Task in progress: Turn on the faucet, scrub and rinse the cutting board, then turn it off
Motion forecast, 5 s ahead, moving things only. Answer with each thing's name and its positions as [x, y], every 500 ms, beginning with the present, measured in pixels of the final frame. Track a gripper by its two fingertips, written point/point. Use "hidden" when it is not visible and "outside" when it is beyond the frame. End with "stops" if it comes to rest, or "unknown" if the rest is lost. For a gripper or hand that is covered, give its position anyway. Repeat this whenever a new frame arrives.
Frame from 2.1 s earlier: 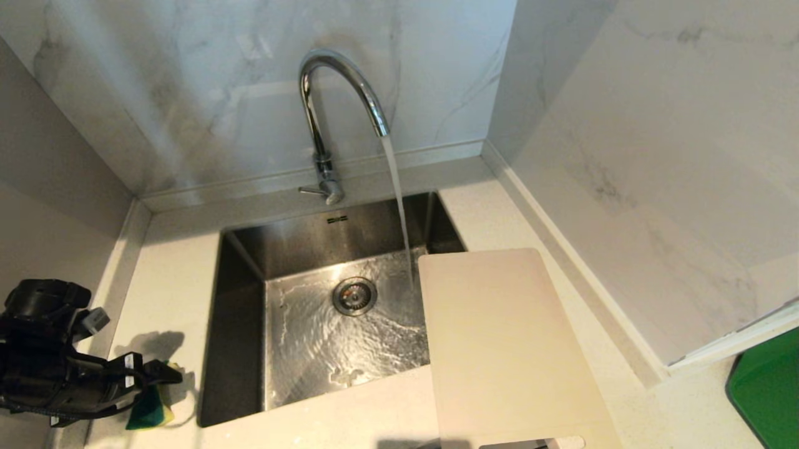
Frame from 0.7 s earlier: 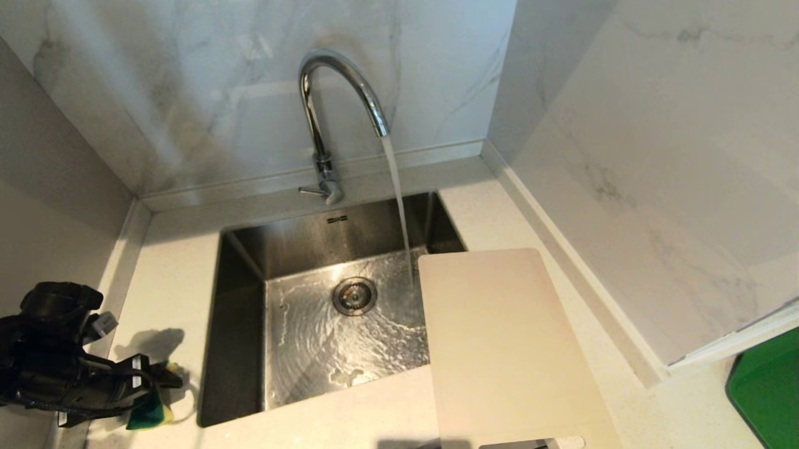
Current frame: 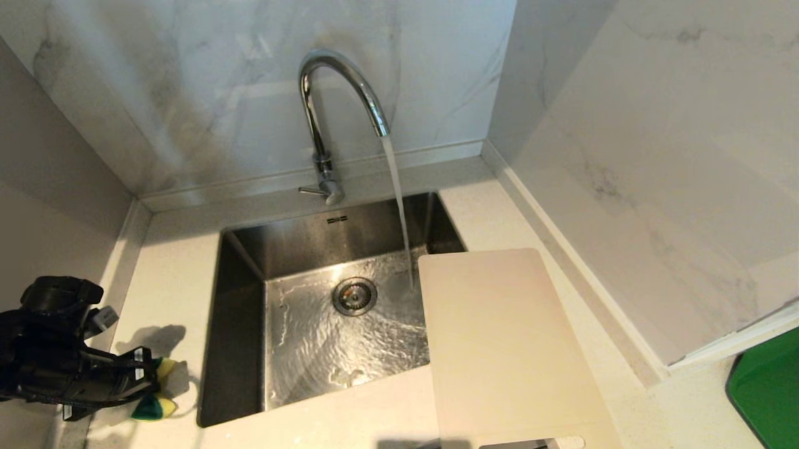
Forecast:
green and yellow sponge: [155, 389] [149, 373] [100, 297] [17, 186] hidden hidden hidden hidden hidden hidden hidden
robot's left gripper: [153, 392]/[154, 391] [148, 377]/[149, 376] [99, 301]/[100, 301] [7, 187]/[9, 186] outside outside outside outside outside outside outside

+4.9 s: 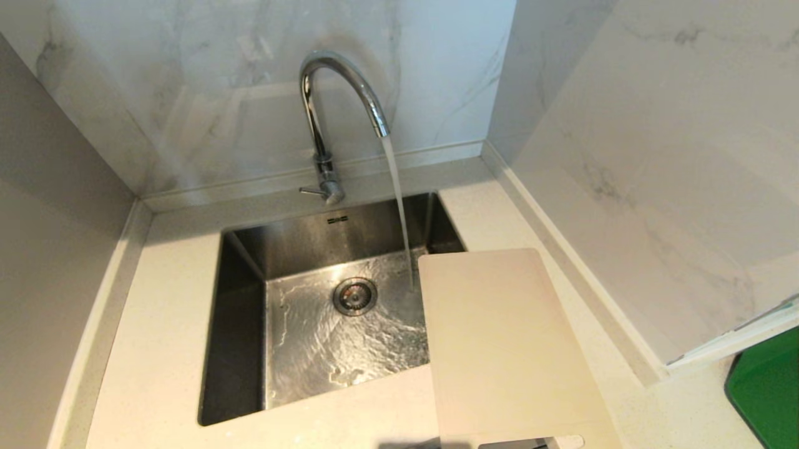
robot's right gripper: outside outside outside outside outside outside outside [652, 321]/[665, 314] [601, 411]/[628, 363] outside/[601, 384] outside/[581, 390]

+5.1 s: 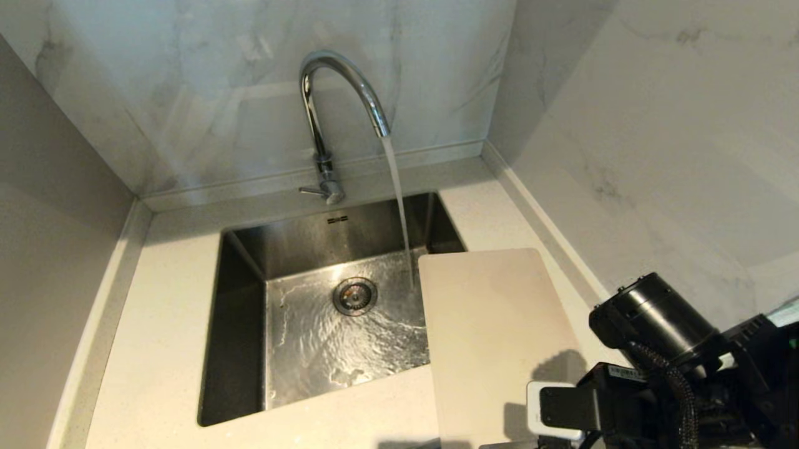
robot's right gripper: outside/[583, 394] outside/[564, 425] outside/[550, 443] outside outside outside/[544, 446] outside/[540, 445] outside/[536, 447] outside outside outside

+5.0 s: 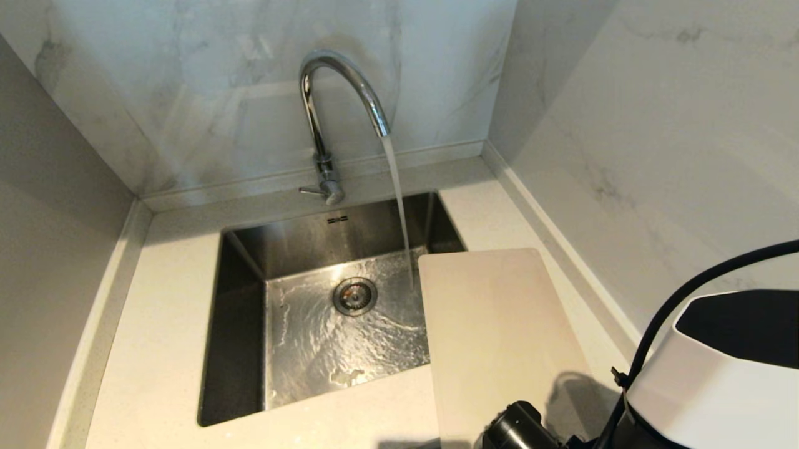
beige cutting board: [508, 360] [508, 361] [508, 363] [508, 363] [507, 365] [505, 370] [511, 375] [526, 374] [547, 371] [559, 364] [569, 359]
robot's right gripper: outside outside outside outside outside outside outside outside outside [583, 427]/[580, 415] [599, 404]/[595, 394]

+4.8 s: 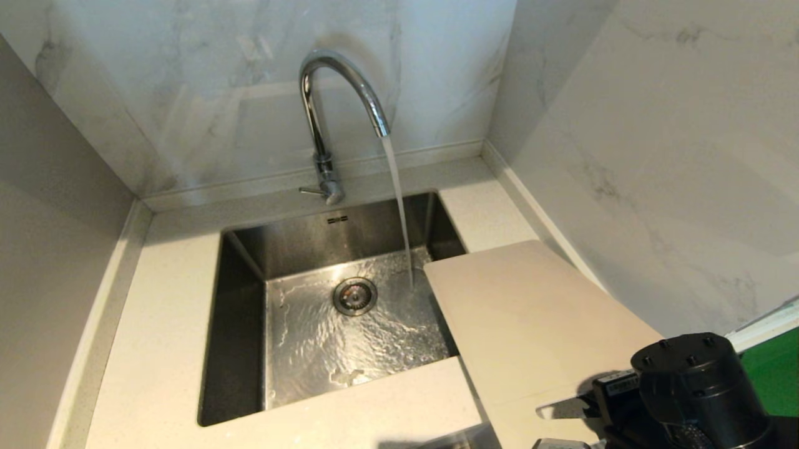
beige cutting board: [566, 360] [575, 357] [576, 342] [565, 319] [549, 314] [524, 316] [505, 309] [486, 303] [475, 303] [428, 313] [409, 331]
robot's right gripper: [591, 414]/[588, 403] [604, 389]/[601, 379] [606, 362]/[603, 354] [603, 336]/[601, 328] [591, 327]/[588, 319] [584, 322]/[580, 314] [571, 317]/[567, 309] [561, 307]/[557, 299] [548, 295]/[543, 288] [519, 299]/[514, 292] [483, 314]/[476, 308]

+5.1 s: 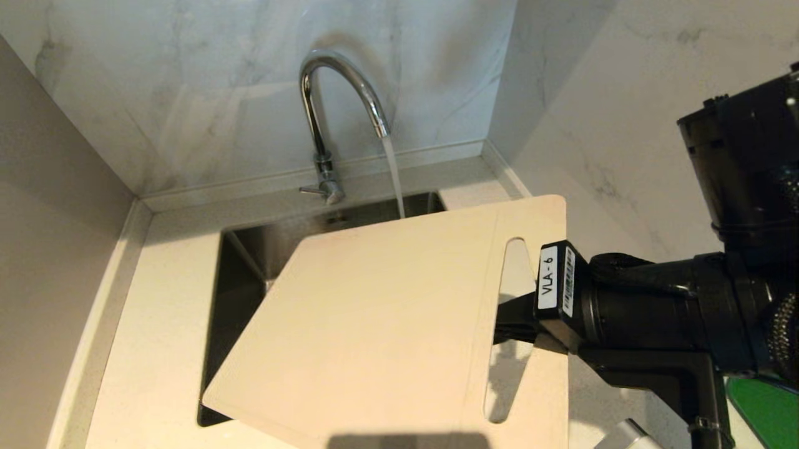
beige cutting board: [408, 337] [402, 341] [397, 316] [370, 309] [357, 297] [359, 292] [364, 291] [369, 291] [363, 288] [368, 269] [370, 262]
robot's right gripper: [488, 325]/[481, 320] [478, 336]/[471, 332] [472, 297]/[464, 294] [436, 287]/[429, 285] [411, 280]/[404, 278] [426, 266]/[419, 264] [427, 268]/[421, 266] [424, 268]/[419, 266] [419, 266]/[414, 265] [422, 255]/[417, 254] [426, 245]/[421, 243]

